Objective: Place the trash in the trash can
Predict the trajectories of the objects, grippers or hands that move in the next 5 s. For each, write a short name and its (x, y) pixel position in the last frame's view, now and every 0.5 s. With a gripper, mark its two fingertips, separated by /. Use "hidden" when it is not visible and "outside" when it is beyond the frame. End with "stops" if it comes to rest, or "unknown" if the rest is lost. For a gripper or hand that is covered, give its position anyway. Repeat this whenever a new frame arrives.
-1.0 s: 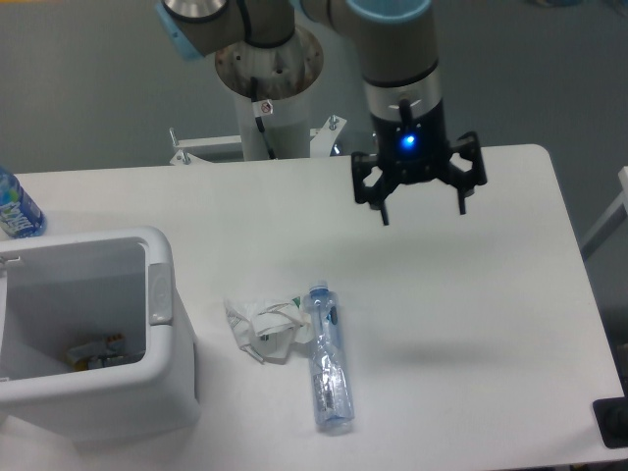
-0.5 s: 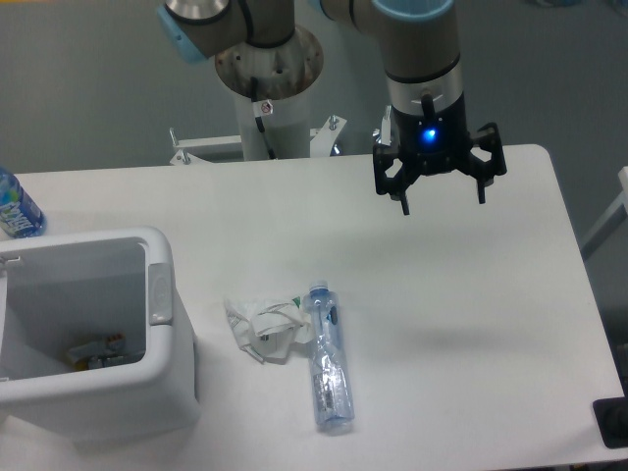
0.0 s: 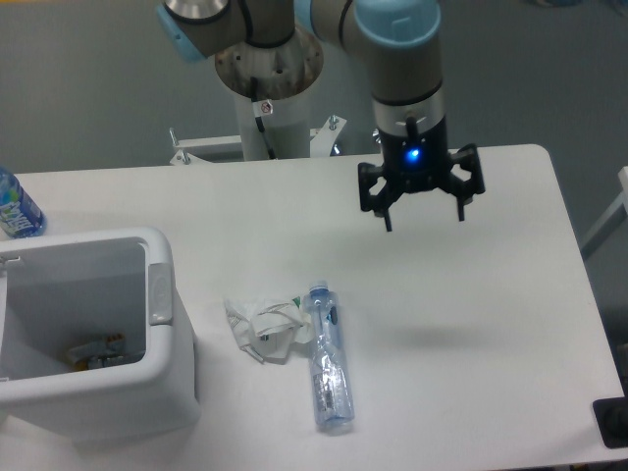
crumpled white wrapper: (268, 329) (268, 329) (268, 329) (268, 329) (266, 330) (260, 330) (266, 315) (256, 285) (110, 284) (100, 339) (94, 347)
gripper: (453, 217)/(389, 226) (395, 259)/(336, 255) (330, 297)/(293, 266) (300, 322)/(268, 287) (304, 332)/(276, 303) (287, 318)/(287, 318) (297, 310)/(296, 310) (291, 259)/(286, 259) (150, 266)/(144, 264) (139, 267)/(61, 243) (226, 271)/(143, 256)

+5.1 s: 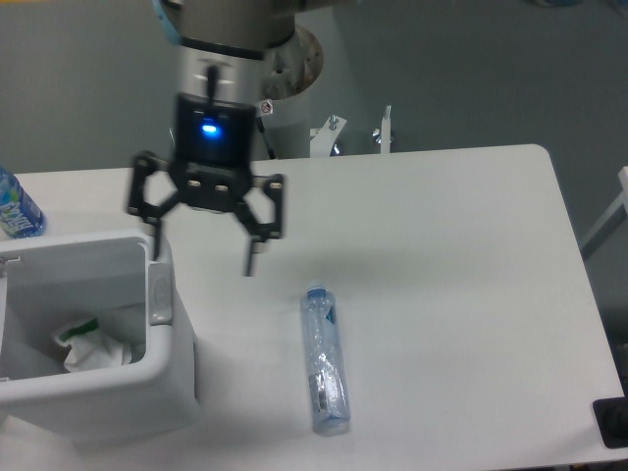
clear plastic bottle: (325, 360) (325, 360) (325, 360) (325, 360) (325, 360) (328, 359) (341, 356) (371, 363) (294, 339) (127, 327) (68, 352)
gripper: (240, 271)/(157, 258) (401, 320)/(329, 325) (445, 383)/(382, 392) (398, 405)/(339, 405) (358, 405)/(304, 403) (350, 404)/(314, 403) (360, 405)/(332, 405) (419, 407)/(379, 411) (336, 371)/(284, 372) (135, 367)/(78, 359) (74, 345)/outside

